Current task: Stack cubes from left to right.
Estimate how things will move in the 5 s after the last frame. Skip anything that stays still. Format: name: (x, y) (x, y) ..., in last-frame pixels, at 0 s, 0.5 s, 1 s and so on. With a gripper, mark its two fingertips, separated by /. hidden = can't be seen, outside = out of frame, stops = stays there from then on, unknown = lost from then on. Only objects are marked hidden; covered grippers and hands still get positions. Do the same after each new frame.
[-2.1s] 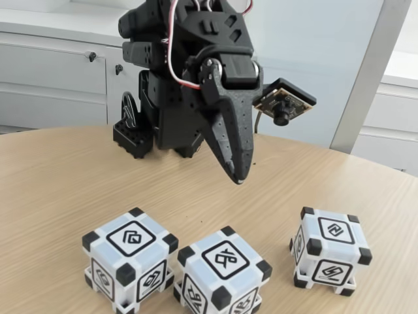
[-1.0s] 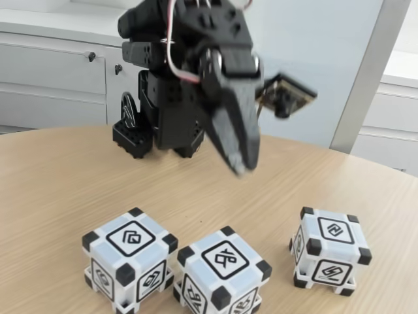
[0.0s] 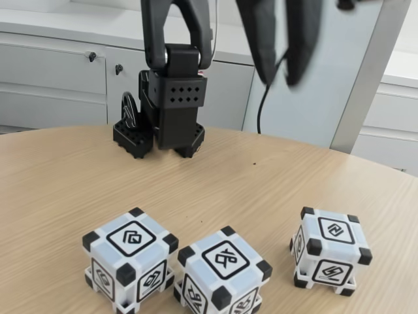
white cube with black corners: (330, 251) (330, 251) (330, 251) (330, 251) (330, 251) (330, 251) (332, 248) (347, 232) (362, 216) (362, 179) (290, 132)
black robot gripper: (268, 84)/(292, 86) (278, 103)/(394, 101) (263, 147)/(384, 158) (267, 187)/(381, 205) (285, 197)/(395, 204) (288, 221)/(389, 228) (293, 240)/(385, 247) (305, 225)/(396, 233) (317, 210)/(407, 218) (313, 177)/(413, 182) (245, 134)/(345, 139)

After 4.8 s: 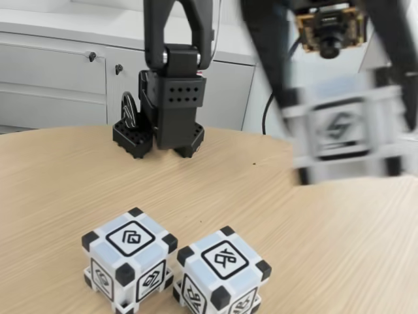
white cube with black corners: (344, 126) (182, 142) (157, 187) (141, 197) (137, 197) (138, 198) (128, 204) stops
black robot gripper: (289, 132)/(412, 130) (157, 140)/(211, 159) (140, 177)/(177, 210) (128, 184)/(155, 221) (125, 185)/(150, 222) (127, 187)/(152, 223) (131, 184)/(161, 222) (157, 124)/(221, 109) (187, 148)/(271, 144) (216, 196)/(314, 223) (209, 215)/(299, 258)

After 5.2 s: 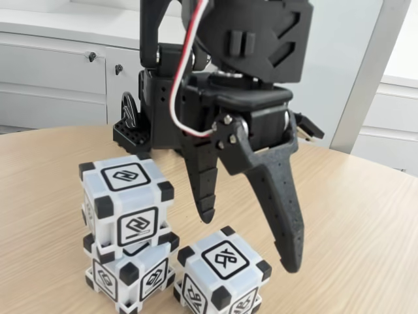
white cube with black corners: (222, 278) (222, 278) (218, 277) (216, 276) (216, 276) (222, 273) (245, 216) (265, 121) (247, 5) (168, 48) (156, 135)
black robot gripper: (207, 222)/(293, 271) (203, 235)/(278, 295) (204, 240)/(261, 299) (205, 244)/(248, 302) (206, 244)/(247, 302) (210, 235)/(250, 293) (225, 180)/(277, 213) (238, 120)/(298, 124) outside outside (157, 104)/(170, 120)

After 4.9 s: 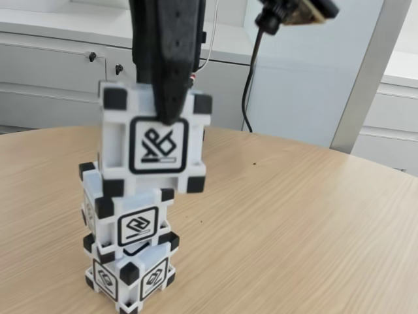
white cube with black corners: (154, 138) (163, 121) (150, 124) (138, 128) (125, 131) (125, 139) stops
black robot gripper: (157, 107)/(168, 124) (159, 96)/(178, 107) (149, 99)/(162, 112) (140, 102)/(147, 117) (131, 106)/(131, 122) (131, 106)/(132, 122) (131, 106)/(131, 121) (136, 56)/(135, 61) outside outside (168, 112)/(171, 109)

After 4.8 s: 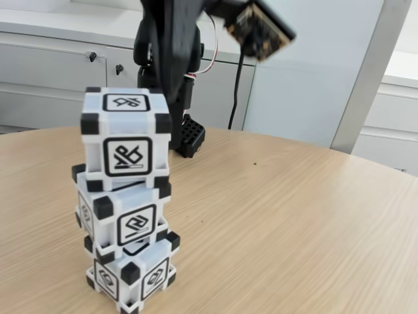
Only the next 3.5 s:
black robot gripper: (168, 101)/(171, 97) (168, 129)/(171, 127) (168, 153)/(170, 153) (167, 166)/(169, 166) (166, 174)/(168, 175) (166, 181)/(168, 182) stops

